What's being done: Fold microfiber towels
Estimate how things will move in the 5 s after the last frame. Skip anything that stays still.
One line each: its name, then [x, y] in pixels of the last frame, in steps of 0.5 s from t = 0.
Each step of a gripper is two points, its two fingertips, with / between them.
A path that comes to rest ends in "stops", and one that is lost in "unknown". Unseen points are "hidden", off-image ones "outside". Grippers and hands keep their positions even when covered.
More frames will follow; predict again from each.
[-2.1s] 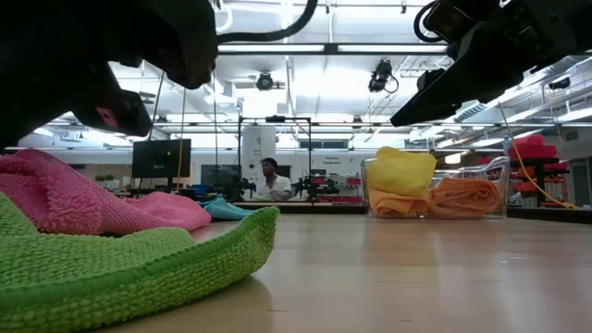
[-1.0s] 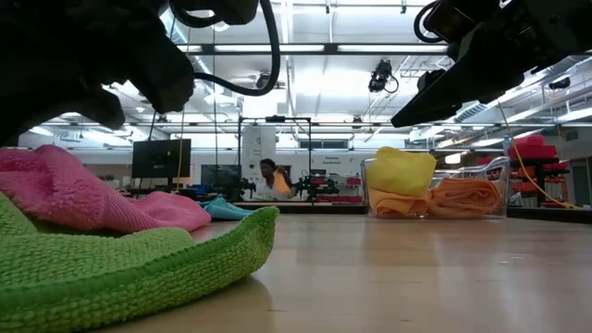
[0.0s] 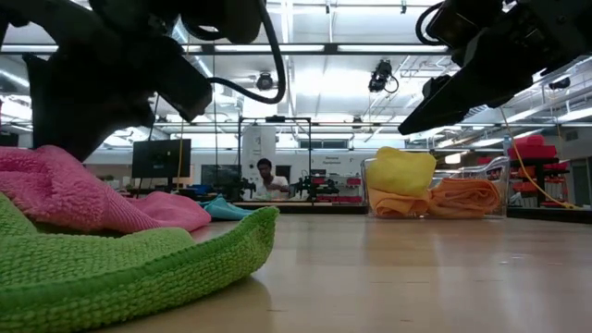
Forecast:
pink microfiber towel: [85, 197] [85, 197] [85, 197] [133, 185] [214, 164] [294, 143] [358, 130] [382, 117] [367, 114] [358, 118] [366, 124]
robot's left gripper: [53, 174]/[35, 170] [66, 180]/[47, 173] [58, 191]/[48, 189] [107, 145]/[107, 145] [307, 33]/[307, 33] outside outside outside outside outside outside
robot's right gripper: [422, 117]/[401, 133] [429, 116]/[405, 133] [436, 115]/[410, 134] [450, 123]/[421, 143] [444, 133]/[421, 146] [458, 163]/[441, 168] [446, 101]/[419, 110] [430, 43]/[395, 69] [425, 91]/[406, 101] [419, 101]/[395, 110] [412, 166]/[400, 166]

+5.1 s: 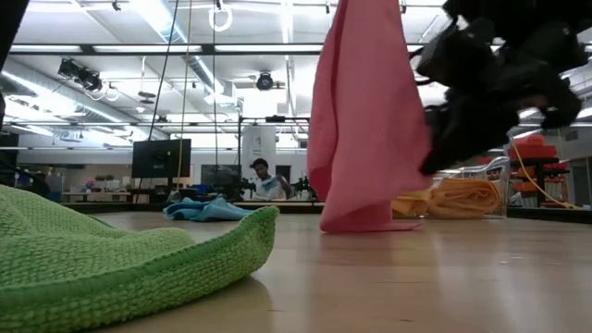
pink microfiber towel: [367, 125] [405, 106] [430, 139] [375, 190] [402, 205] [422, 201] [440, 208] [441, 222] [436, 235] [430, 239] [414, 190]
robot's left gripper: outside outside outside [290, 82]/[289, 82] [287, 192]/[286, 192] [257, 173]/[256, 173] [249, 195]/[248, 195] [251, 207]/[245, 207] [247, 216]/[211, 224] [269, 245]/[240, 259] [284, 92]/[282, 91]
robot's right gripper: [421, 172]/[415, 172] outside outside [471, 144]/[471, 144] [505, 158]/[504, 158] [548, 134]/[545, 135] outside outside outside outside/[574, 157] [590, 103]/[528, 122]

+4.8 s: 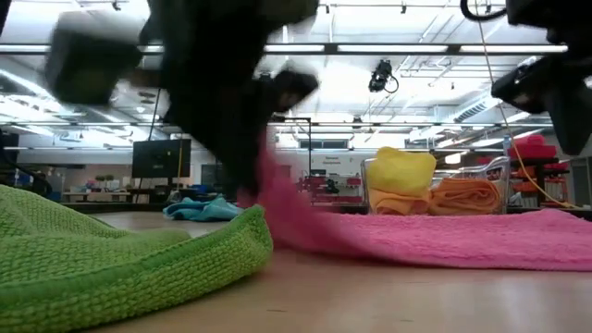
pink microfiber towel: [426, 237] [401, 136] [389, 91] [379, 54] [377, 44] [367, 69] [325, 122] [326, 121] [337, 121] [343, 132] [351, 117]
robot's left gripper: [257, 212]/[254, 213] outside outside outside outside outside [332, 20]/[333, 17] [336, 12]/[337, 10] outside [349, 4]/[349, 2] outside
robot's right gripper: outside/[579, 154] [546, 108]/[503, 119] [460, 109]/[438, 119] [414, 95]/[407, 98] [401, 77]/[406, 73] [392, 15]/[391, 15] [368, 14]/[368, 25] [337, 29]/[349, 42] [343, 19]/[341, 35] [335, 39]/[336, 48] [347, 38]/[345, 45]

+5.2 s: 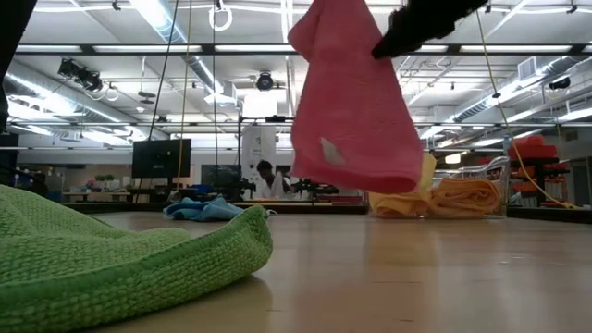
pink microfiber towel: [352, 106] [341, 120] [330, 133] [322, 160] [319, 188] [308, 211] [305, 216] [305, 216] [305, 216] [306, 216] [309, 191]
robot's left gripper: outside outside [332, 9]/[331, 10] [329, 68]/[327, 68] [366, 114]/[361, 110] [371, 117]/[364, 110] [274, 154]/[261, 152] [291, 184]/[287, 184] [331, 188]/[324, 203] [349, 200]/[339, 232] [340, 209]/[335, 223]
robot's right gripper: [371, 56]/[364, 63] [427, 40]/[398, 59] outside/[391, 15] [407, 27]/[369, 55] [418, 78]/[387, 102] [488, 144]/[453, 160] [468, 129]/[437, 144] [462, 120]/[432, 136] [462, 115]/[431, 132] [464, 116]/[432, 134] [462, 110]/[430, 129]

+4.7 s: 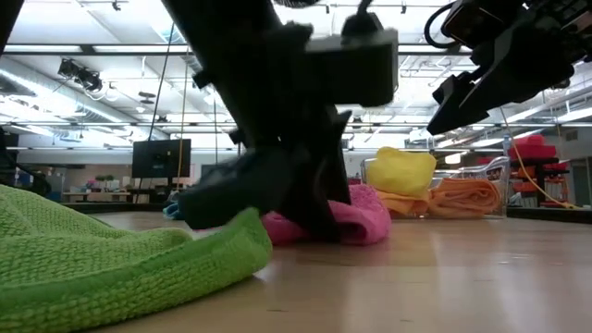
pink microfiber towel: [307, 216] [311, 174] [314, 132] [326, 111] [351, 123] [312, 180] [306, 205] stops
robot's left gripper: [346, 209]/[335, 239] [348, 177]/[348, 179] [334, 86]/[334, 86] [318, 56]/[318, 54] [356, 18]/[356, 17] [299, 140]/[299, 140] [245, 176]/[223, 184] [246, 180]/[235, 184] [215, 191]/[208, 194] [205, 161]/[200, 161] [191, 133]/[185, 132]
robot's right gripper: [463, 114]/[431, 132] [465, 108]/[432, 128] [479, 23]/[431, 62] [452, 67]/[421, 90] [520, 96]/[472, 119] outside/[526, 131] [559, 103]/[498, 126] [548, 129]/[489, 144] [484, 124]/[437, 137] [417, 174]/[372, 167] [380, 235]/[342, 222]

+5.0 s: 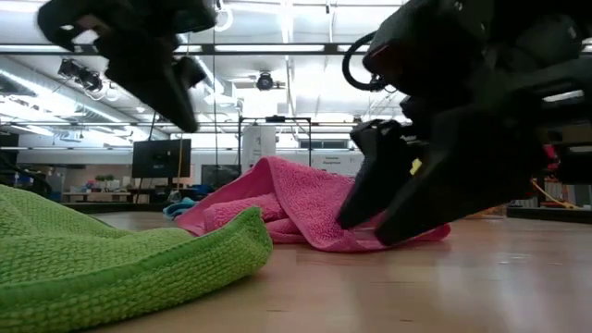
pink microfiber towel: [307, 208] [311, 210] [320, 206] [334, 202] [353, 211] [353, 211] [353, 211] [353, 211] [370, 204] [412, 184] [450, 195]
robot's left gripper: [191, 133]/[185, 132] [198, 129]/[193, 127] [201, 116]/[196, 114] [204, 119]/[201, 117] [216, 107]/[213, 106] [215, 138]/[212, 138] [216, 142]/[215, 142] [219, 141]/[217, 141] [219, 141]/[216, 141] [219, 142]/[217, 142] [252, 174]/[245, 175]
robot's right gripper: [380, 235]/[342, 222] [373, 263]/[360, 259] [393, 135]/[392, 135] [416, 179]/[416, 179] [440, 214]/[441, 212] [418, 172]/[414, 173] [398, 175]/[372, 176] [382, 232]/[347, 225] [359, 252]/[354, 251] [460, 61]/[456, 63] [585, 60]/[578, 62]

